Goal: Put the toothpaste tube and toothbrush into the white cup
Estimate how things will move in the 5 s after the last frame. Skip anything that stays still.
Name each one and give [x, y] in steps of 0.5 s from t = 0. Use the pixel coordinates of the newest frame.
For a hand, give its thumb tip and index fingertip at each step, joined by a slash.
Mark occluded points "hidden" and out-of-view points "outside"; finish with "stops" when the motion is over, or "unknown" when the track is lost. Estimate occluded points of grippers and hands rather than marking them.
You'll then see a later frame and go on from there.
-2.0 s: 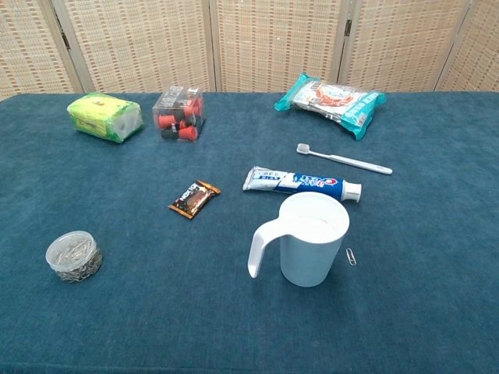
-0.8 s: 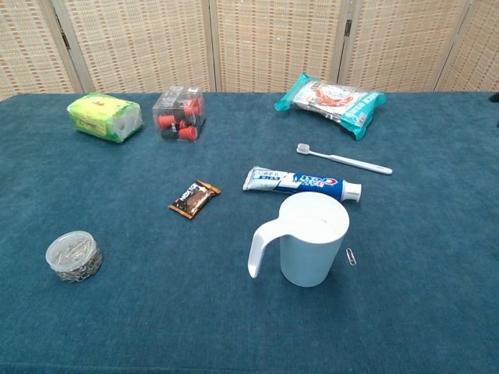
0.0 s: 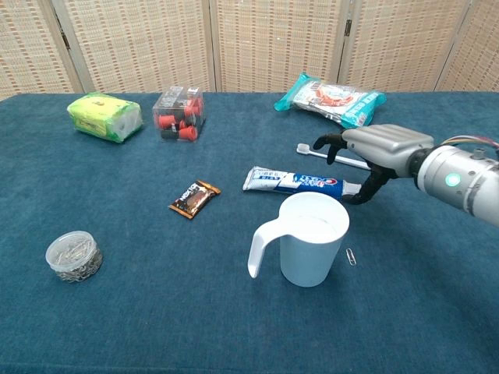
blue and white toothpaste tube: [302, 184] [302, 184] [332, 181] [361, 186] [370, 189] [367, 188] [365, 184] [335, 129] [308, 89] [306, 110] [310, 169]
right robot hand: [343, 199]/[314, 147] [331, 197]/[302, 172] [350, 190]/[331, 169] [372, 195]/[344, 155] [363, 203]/[340, 171] [342, 204]/[327, 178] [340, 190]/[329, 168] [326, 122]/[321, 83] [312, 68]/[315, 24] [312, 88]/[315, 33] [315, 146]/[312, 92]

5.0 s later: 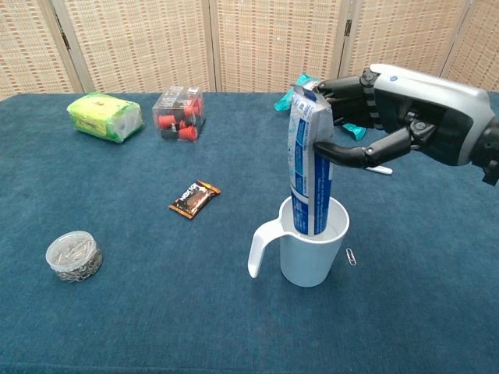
blue and white toothpaste tube: [310, 169] [307, 199] [302, 205] stops
white toothbrush: [344, 160] [344, 160] [344, 160] [344, 160] [344, 160] [344, 160] [344, 160] [343, 161] [347, 169] [347, 172] [339, 148]
right robot hand: [315, 146]/[312, 92] [309, 188]/[301, 139] [318, 202]/[277, 128] [358, 128]/[330, 83] [377, 113]/[360, 88] [371, 145]/[360, 123] [366, 164]/[356, 146] [349, 172]/[339, 157] [342, 180]/[335, 170] [341, 179]/[337, 170] [333, 152]/[330, 142]

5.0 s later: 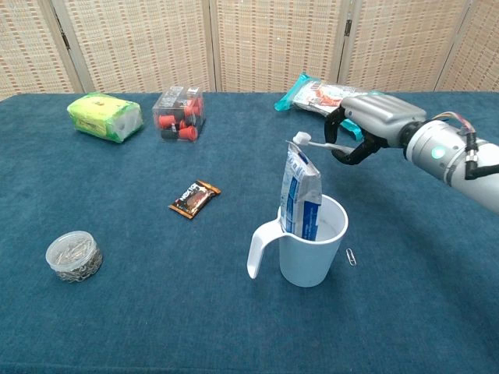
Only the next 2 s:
white toothbrush: [339, 148] [338, 118] [335, 116] [335, 128] [326, 174]
right robot hand: [333, 152]/[330, 142] [339, 130]/[335, 117] [333, 136]/[324, 128] [332, 145]/[322, 139] [342, 172]/[311, 130]

